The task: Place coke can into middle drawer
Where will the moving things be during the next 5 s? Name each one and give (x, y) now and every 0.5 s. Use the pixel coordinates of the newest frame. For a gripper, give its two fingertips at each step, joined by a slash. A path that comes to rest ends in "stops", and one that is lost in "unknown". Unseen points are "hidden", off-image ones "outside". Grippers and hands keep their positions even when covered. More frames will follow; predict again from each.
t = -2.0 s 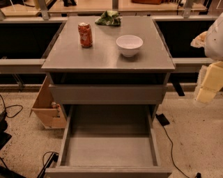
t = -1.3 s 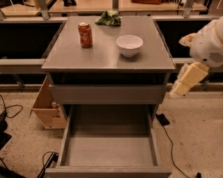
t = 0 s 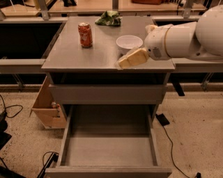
red coke can: (85, 35) (85, 35) (85, 35) (85, 35) (85, 35) (85, 35) (85, 35) (85, 35) (86, 34) (86, 33) (87, 26)
robot gripper: (118, 66)/(147, 28) (110, 58)/(138, 25) (101, 51)/(130, 21) (93, 45)/(121, 20) (84, 41)/(108, 24) (77, 38)/(97, 27) (75, 35)/(91, 27) (75, 33)/(88, 28) (77, 34)/(87, 30) (77, 32)/(88, 28) (78, 26)/(90, 22)

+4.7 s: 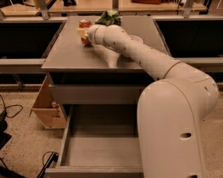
red coke can: (86, 32) (88, 22) (91, 25) (97, 40) (107, 66) (117, 82) (119, 87) (113, 94) (108, 103) (103, 113) (99, 123)
robot gripper: (77, 32)/(88, 28) (78, 23)/(90, 18) (80, 26)/(95, 19) (86, 41)/(102, 32) (97, 68)/(112, 58) (108, 84)/(122, 76) (110, 88)/(124, 81) (104, 96)/(117, 88) (100, 105)/(111, 97) (96, 116)/(107, 106) (93, 127)/(102, 115)

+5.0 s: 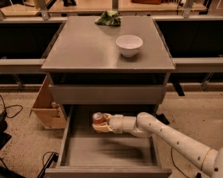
red coke can: (99, 123) (99, 126) (99, 133) (98, 138) (98, 138) (96, 142) (95, 144) stops
robot gripper: (93, 127)/(102, 115) (92, 130)/(101, 119) (92, 137)/(99, 125) (92, 142)/(98, 130) (92, 142)/(98, 130) (91, 147)/(95, 130) (94, 155)/(98, 125) (95, 155)/(98, 124) (97, 156)/(98, 123) (111, 161)/(103, 125) (124, 159)/(111, 120)

